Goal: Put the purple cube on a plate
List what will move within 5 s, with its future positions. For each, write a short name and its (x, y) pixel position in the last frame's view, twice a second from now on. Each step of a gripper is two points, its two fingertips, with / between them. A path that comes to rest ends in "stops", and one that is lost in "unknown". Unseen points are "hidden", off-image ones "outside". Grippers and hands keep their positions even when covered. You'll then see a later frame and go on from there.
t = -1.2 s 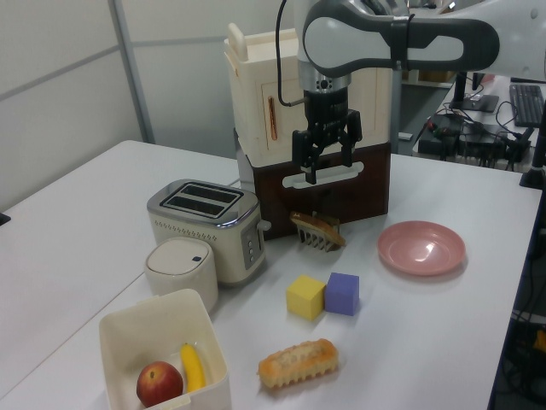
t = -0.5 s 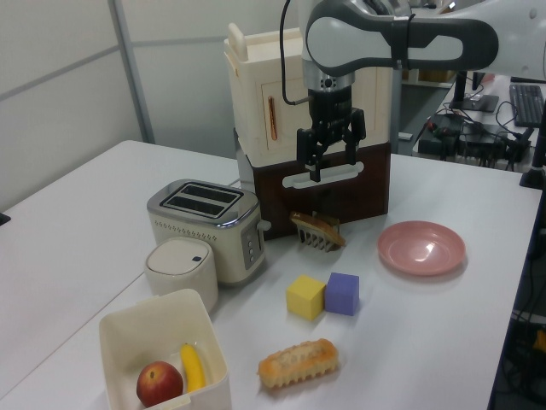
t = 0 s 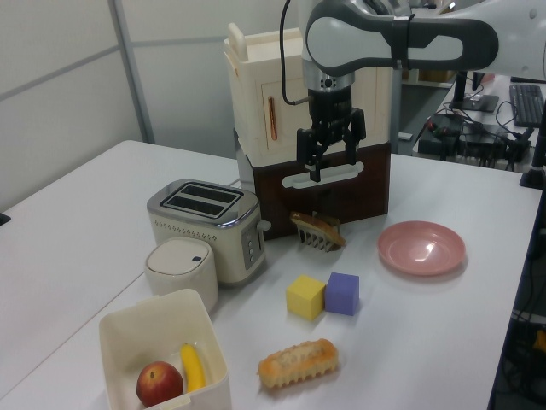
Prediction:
purple cube: (342, 294) (342, 294) (342, 294) (342, 294) (342, 294) (342, 294) (342, 294) (342, 294) (342, 294) (342, 295) (356, 278)
gripper: (350, 165)/(317, 180) (350, 165)/(317, 180) (350, 165)/(317, 180) (350, 165)/(317, 180) (350, 165)/(318, 180) (354, 172)/(328, 190) (363, 203)/(346, 225) (366, 243)/(355, 269) (359, 257)/(349, 283) (349, 278)/(337, 306) (352, 287)/(345, 305)

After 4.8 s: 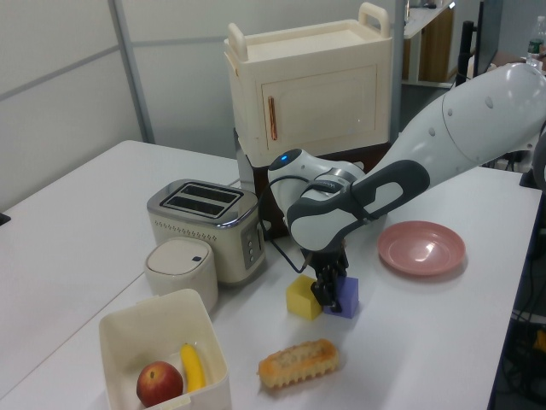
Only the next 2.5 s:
purple cube: (341, 297) (376, 249) (419, 226) (433, 226) (435, 238) (435, 238)
gripper: (346, 291)/(338, 311) (380, 247)/(375, 263) (435, 214)/(431, 226) (435, 222)/(430, 237) (415, 213)/(403, 233) (370, 179)/(349, 201)

